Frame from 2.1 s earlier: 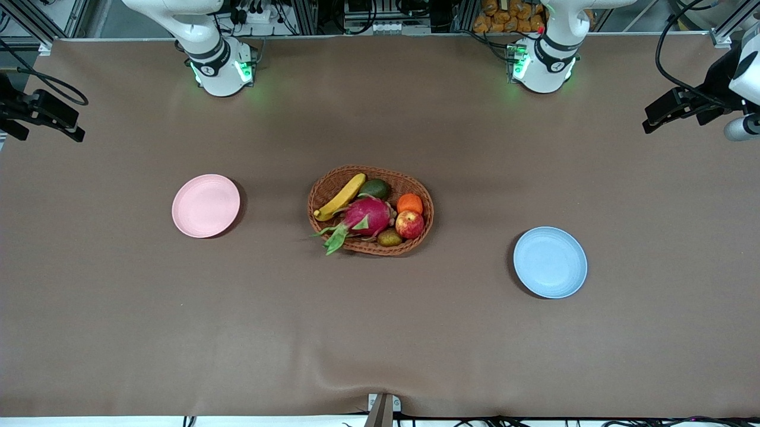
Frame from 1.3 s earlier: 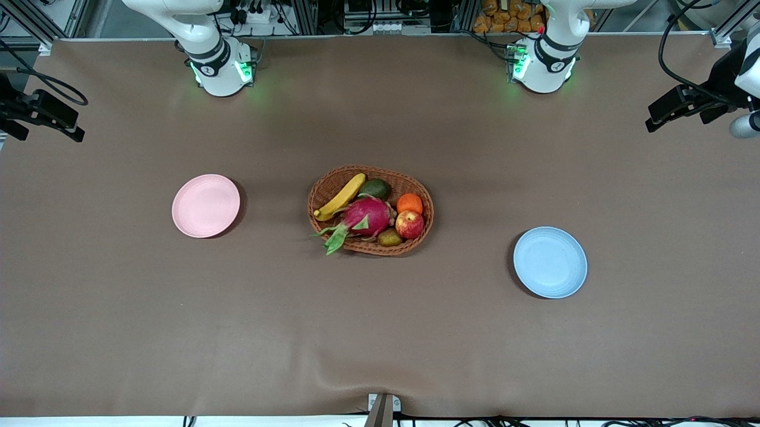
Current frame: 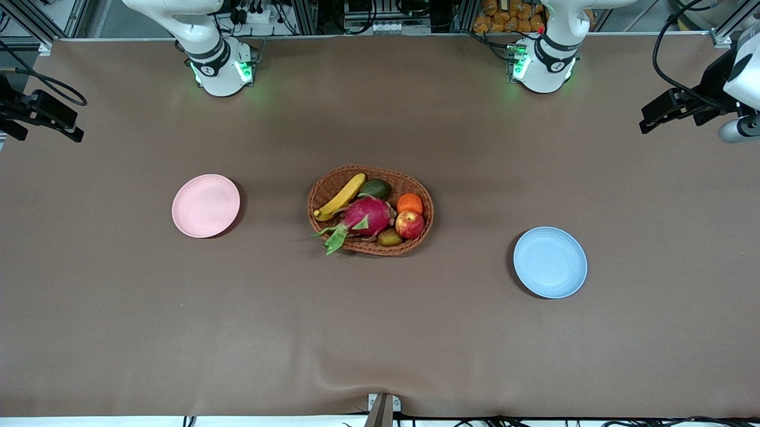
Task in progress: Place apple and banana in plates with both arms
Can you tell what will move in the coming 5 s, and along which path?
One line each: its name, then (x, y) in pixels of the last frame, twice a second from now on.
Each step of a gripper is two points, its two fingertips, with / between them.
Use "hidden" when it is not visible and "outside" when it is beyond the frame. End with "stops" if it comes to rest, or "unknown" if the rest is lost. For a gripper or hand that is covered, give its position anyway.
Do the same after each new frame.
robot's left gripper: (644, 130)/(693, 122) (639, 130)/(688, 123) (629, 132)/(678, 126) (611, 144)/(659, 139) (582, 160)/(627, 156) (563, 174)/(606, 169) (527, 187)/(567, 179) (476, 202)/(512, 190) (440, 213)/(472, 198) (420, 221)/(449, 205) (410, 228)/(438, 211)

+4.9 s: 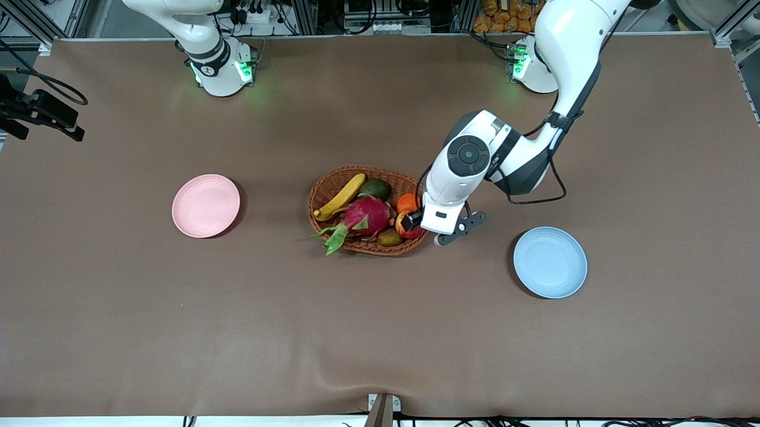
red apple: (410, 224) (410, 224) (410, 224) (410, 224) (420, 231) (431, 237) (447, 242) (495, 245) (526, 246) (544, 247) (556, 249)
robot's left gripper: (411, 226)/(439, 210) (400, 232)/(426, 215) (399, 234)/(425, 218) (395, 234)/(420, 217) (397, 235)/(418, 221) (407, 241)/(428, 226) (437, 249)/(460, 234) (488, 254)/(515, 242) (523, 252)/(552, 243) (535, 252)/(563, 246) (546, 254)/(575, 250)
robot's right gripper: (28, 135)/(80, 136) (28, 135)/(80, 136) (28, 135)/(81, 136) (29, 135)/(81, 136) (29, 135)/(81, 136) (30, 136)/(82, 137) (58, 161)/(105, 162) (117, 192)/(159, 190) (187, 199)/(220, 213) (262, 203)/(288, 226) (292, 205)/(311, 223)

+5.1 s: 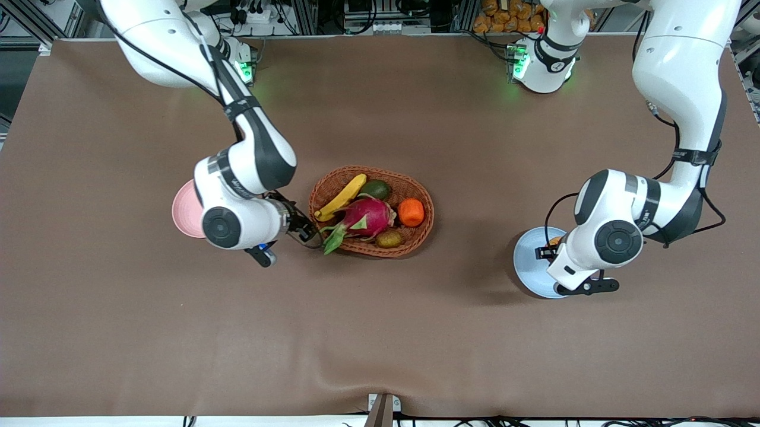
yellow banana: (342, 197) (342, 197) (342, 197) (342, 197) (342, 197) (319, 187) (276, 186) (232, 198) (202, 206) stops
robot's left gripper: (546, 254)/(575, 251) (546, 256)/(574, 255) (544, 257)/(573, 257) (542, 256)/(571, 256) (543, 263)/(578, 262) (550, 265)/(588, 262) (560, 249)/(602, 242) (580, 224)/(623, 215) (602, 197)/(647, 186) (615, 164)/(662, 155) (634, 150)/(683, 141)
robot's right gripper: (294, 204)/(313, 222) (306, 201)/(323, 216) (313, 203)/(324, 213) (313, 208)/(322, 216) (316, 211)/(319, 215) (302, 203)/(305, 206) (213, 216)/(218, 218) (171, 234)/(176, 235) (184, 228)/(189, 228) (173, 230)/(196, 231) (125, 239)/(164, 241)

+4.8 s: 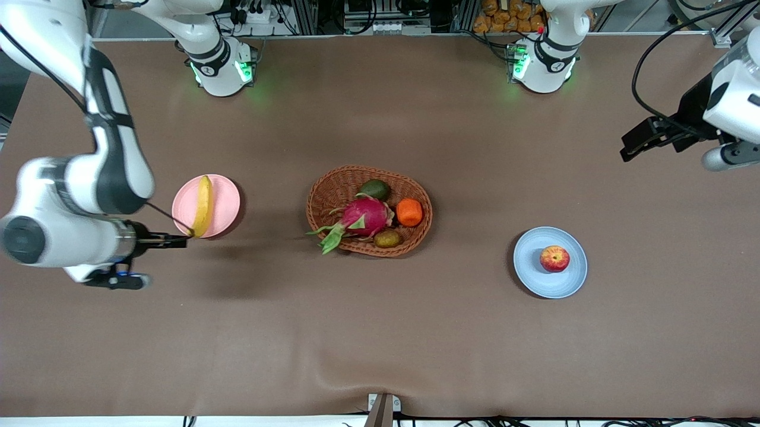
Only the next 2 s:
robot's left gripper: (625, 158)/(672, 148) (646, 144)/(696, 136) (646, 138)/(695, 131) stops
robot's right gripper: (147, 237)/(182, 240) (95, 223)/(138, 226) (25, 149)/(77, 153) (49, 148)/(97, 153) (43, 147)/(95, 152)

